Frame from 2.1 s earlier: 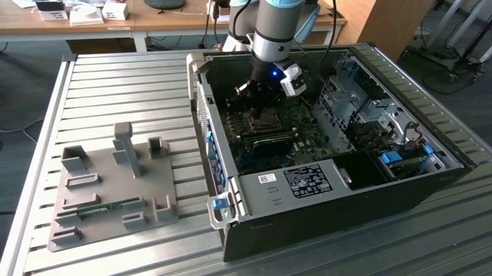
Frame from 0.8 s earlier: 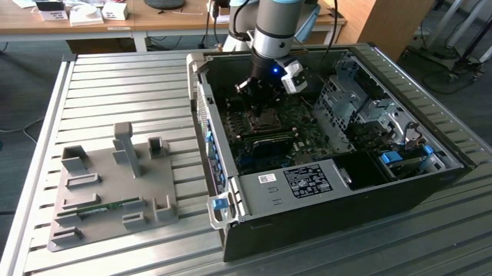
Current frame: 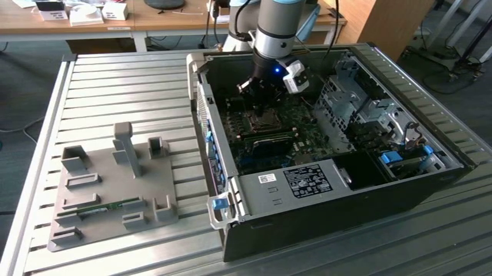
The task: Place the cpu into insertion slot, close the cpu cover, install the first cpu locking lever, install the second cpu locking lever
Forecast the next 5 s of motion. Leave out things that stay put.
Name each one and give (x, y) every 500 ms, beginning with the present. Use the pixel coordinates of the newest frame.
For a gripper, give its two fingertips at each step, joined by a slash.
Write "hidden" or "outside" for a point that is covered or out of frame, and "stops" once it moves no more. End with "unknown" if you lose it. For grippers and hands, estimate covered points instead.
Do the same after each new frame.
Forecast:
gripper: (261, 113)/(261, 113) (264, 112)/(264, 112) (269, 111)/(269, 111) stops

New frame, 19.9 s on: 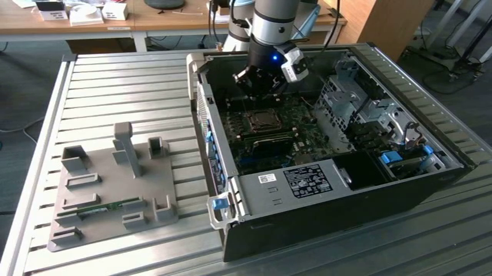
gripper: (258, 105)/(258, 105) (258, 104)/(258, 104) (257, 104)/(257, 104) (253, 105)/(253, 105) (247, 105)/(247, 106) (244, 104)/(244, 104) (242, 102)/(242, 102) stops

